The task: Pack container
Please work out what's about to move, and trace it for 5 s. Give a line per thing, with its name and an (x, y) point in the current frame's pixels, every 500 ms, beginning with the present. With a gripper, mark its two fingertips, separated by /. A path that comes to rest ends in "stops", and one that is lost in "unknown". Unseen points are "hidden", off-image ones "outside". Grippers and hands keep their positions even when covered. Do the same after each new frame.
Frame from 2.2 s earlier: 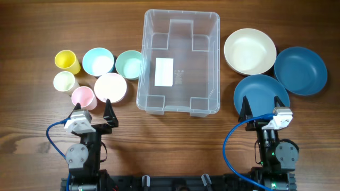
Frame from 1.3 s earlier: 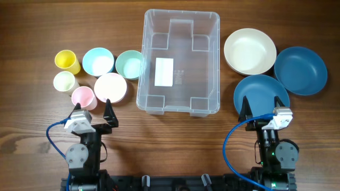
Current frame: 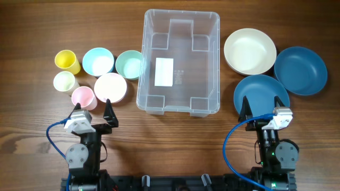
robot's right gripper: (246, 97)/(275, 97) (246, 97)/(275, 97) (248, 96)/(277, 97) (276, 91)/(306, 102) (296, 89)/(318, 105) (289, 93)/(308, 108) (285, 104)/(303, 115) (278, 110)/(290, 118) (281, 112)/(287, 116) (282, 113)/(286, 115) (281, 115)/(281, 115)

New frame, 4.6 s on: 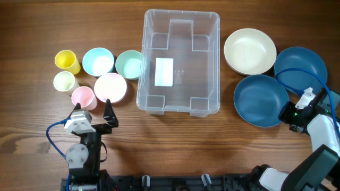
dark blue plate: (261, 101) (261, 102) (258, 79) (240, 68) (201, 74) (171, 80) (173, 83) (176, 85) (177, 86) (177, 85) (177, 82)
robot's right gripper: (282, 114)/(285, 115) (280, 116)/(281, 116) (285, 97)/(285, 97) (267, 49)/(267, 49) (200, 61)/(200, 61) (195, 74)/(195, 74) (188, 60)/(195, 58) (204, 39)/(212, 37) (183, 67)/(183, 67) (177, 77)/(177, 77) (179, 61)/(179, 61)

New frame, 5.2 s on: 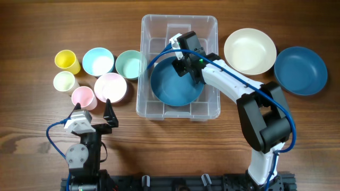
dark blue plate: (177, 81) (177, 81) (176, 77) (177, 69) (182, 62) stops
robot's right gripper: (179, 59)/(179, 59) (178, 63)/(178, 63) (177, 60)/(177, 60) (184, 44)/(184, 44) (193, 32)/(194, 31) outside (319, 37)/outside outside (319, 82)/(334, 97) (312, 87)/(319, 94) (315, 89)/(318, 92)

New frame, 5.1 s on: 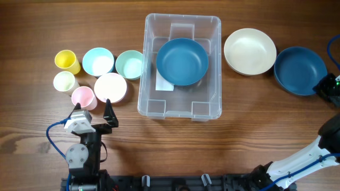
dark blue plate: (301, 71) (298, 73) (289, 66) (265, 40) (211, 43) (182, 56) (183, 61) stops
robot's right gripper: (316, 89)/(318, 91) (317, 90)/(318, 91) (335, 83)/(335, 83) (310, 50)/(310, 50) (221, 30)/(221, 30) (203, 43)/(208, 42) (238, 22)/(251, 21) (283, 44)/(303, 52) (262, 60)/(276, 67) (268, 61)/(269, 62) (268, 59)/(271, 60)

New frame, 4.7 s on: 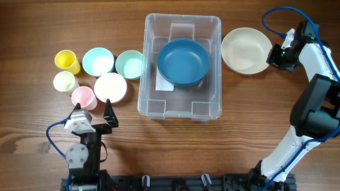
cream plate: (247, 51) (247, 51) (253, 50) (255, 29) (215, 35) (185, 54) (182, 60) stops
robot's left gripper: (79, 104)/(106, 99) (79, 104)/(106, 99) (79, 104)/(106, 99) (79, 104)/(106, 100) (79, 104)/(106, 100) (79, 104)/(106, 100) (79, 104)/(106, 100) (79, 104)/(106, 100) (79, 104)/(106, 100) (75, 102)/(103, 97) (40, 79)/(73, 65)
robot's right gripper: (268, 61)/(270, 62) (266, 59)/(272, 62) (269, 64)/(269, 64) (306, 25)/(306, 25) (226, 33)/(226, 33) (210, 45)/(224, 43) (215, 27)/(231, 24) (283, 29)/(313, 34) (288, 29)/(318, 35) stops

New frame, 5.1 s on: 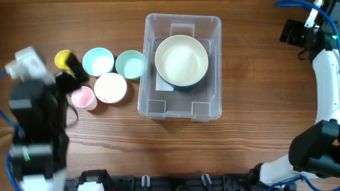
robot's left gripper: (37, 62)/(71, 48) (35, 48)/(66, 30) (44, 103)/(55, 75) (62, 111)/(72, 89) (72, 104)/(81, 89) (77, 106)/(87, 92) (74, 110)/(84, 97) (76, 109)/(84, 99) (76, 108)/(84, 98) (76, 107)/(79, 104) (78, 106)/(78, 106)

